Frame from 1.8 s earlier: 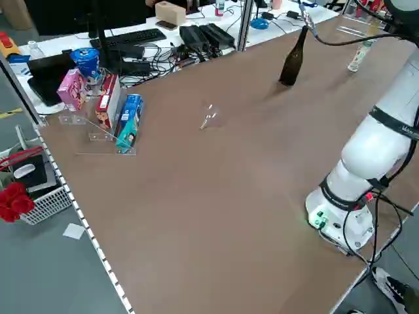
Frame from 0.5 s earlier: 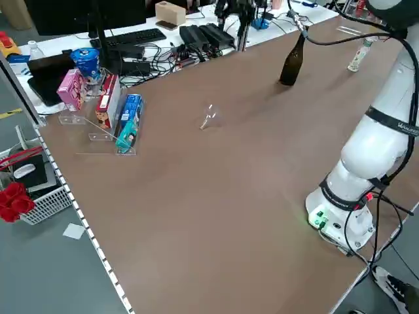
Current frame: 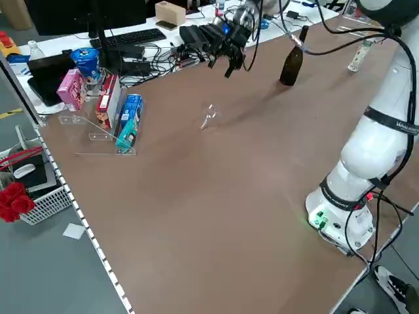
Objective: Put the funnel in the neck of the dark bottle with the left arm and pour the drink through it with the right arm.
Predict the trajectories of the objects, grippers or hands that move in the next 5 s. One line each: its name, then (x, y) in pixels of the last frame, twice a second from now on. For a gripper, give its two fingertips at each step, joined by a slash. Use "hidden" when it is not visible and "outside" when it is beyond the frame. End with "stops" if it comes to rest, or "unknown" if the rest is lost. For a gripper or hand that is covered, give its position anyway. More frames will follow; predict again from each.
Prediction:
clear plastic funnel: (211, 116) (211, 116) (211, 116) (210, 114) (224, 94) (257, 46) (289, 6) (316, 3) (314, 6) (312, 9) (310, 12)
left gripper: (210, 67)/(227, 77) (205, 85)/(219, 93) (201, 100)/(213, 106) (202, 103)/(208, 106) (216, 86)/(219, 87) (249, 38)/(251, 40) (275, 1)/(278, 2) outside (304, 7)/(307, 9) (303, 9)/(306, 10) (301, 12)/(304, 13)
right gripper: (384, 27)/(401, 35) (384, 27)/(401, 35) (384, 27)/(401, 35) (384, 27)/(401, 35) (384, 27)/(401, 35) (384, 27)/(401, 35) (384, 27)/(401, 35) (384, 27)/(401, 35) (381, 28)/(398, 37) (376, 31)/(393, 40) (369, 35)/(387, 44)

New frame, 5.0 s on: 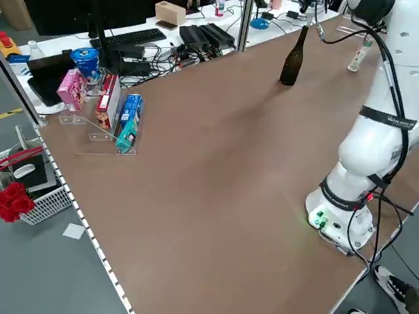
clear plastic drink bottle: (361, 52) (361, 52) (361, 52) (361, 52) (361, 52) (361, 52) (361, 52) (362, 49) (362, 44) (363, 38) hidden
left gripper: (301, 12)/(304, 13) (301, 12)/(303, 13) (301, 12)/(303, 14) (301, 12)/(303, 14) (296, 12)/(301, 16) (287, 9)/(295, 14) (277, 5)/(288, 11) outside outside outside outside
right gripper: (369, 35)/(387, 44) (363, 41)/(380, 51) (358, 47)/(374, 56) (355, 50)/(371, 60) (352, 54)/(367, 62) (351, 55)/(366, 62) (351, 56)/(365, 62) (352, 52)/(366, 57) (353, 45)/(367, 51) (355, 39)/(369, 44) (353, 31)/(367, 36)

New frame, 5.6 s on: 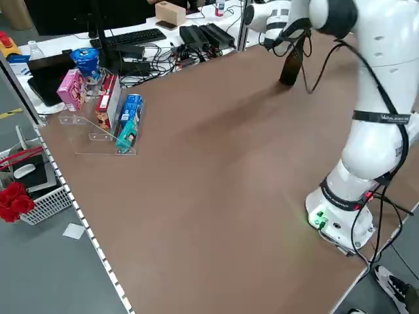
right gripper: (347, 20)/(361, 26) (342, 14)/(356, 20) (339, 11)/(352, 17) (337, 10)/(350, 16) (336, 9)/(348, 16) stops

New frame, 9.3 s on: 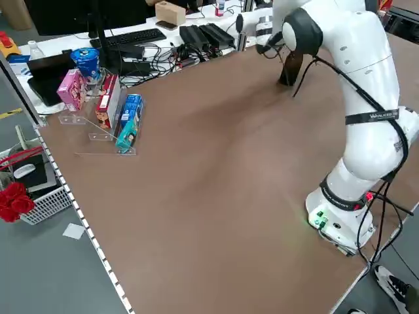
clear plastic drink bottle: hidden hidden hidden hidden (357, 25) (360, 34) (362, 42) (364, 49) stops
right gripper: (333, 9)/(345, 15) (336, 11)/(348, 17) (339, 14)/(352, 20) (342, 16)/(355, 22) (351, 26)/(365, 31) (353, 34)/(367, 40) (355, 43)/(368, 49) (356, 51)/(370, 56) stops

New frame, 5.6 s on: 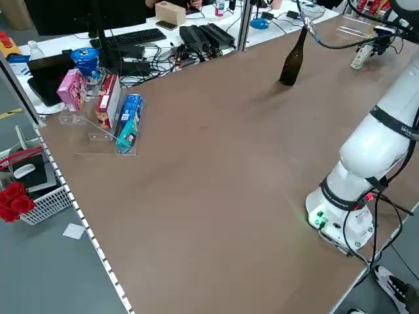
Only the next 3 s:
right gripper: (356, 51)/(373, 56) (365, 40)/(381, 47) (373, 29)/(390, 37) (378, 28)/(395, 36) (384, 27)/(401, 35) stops

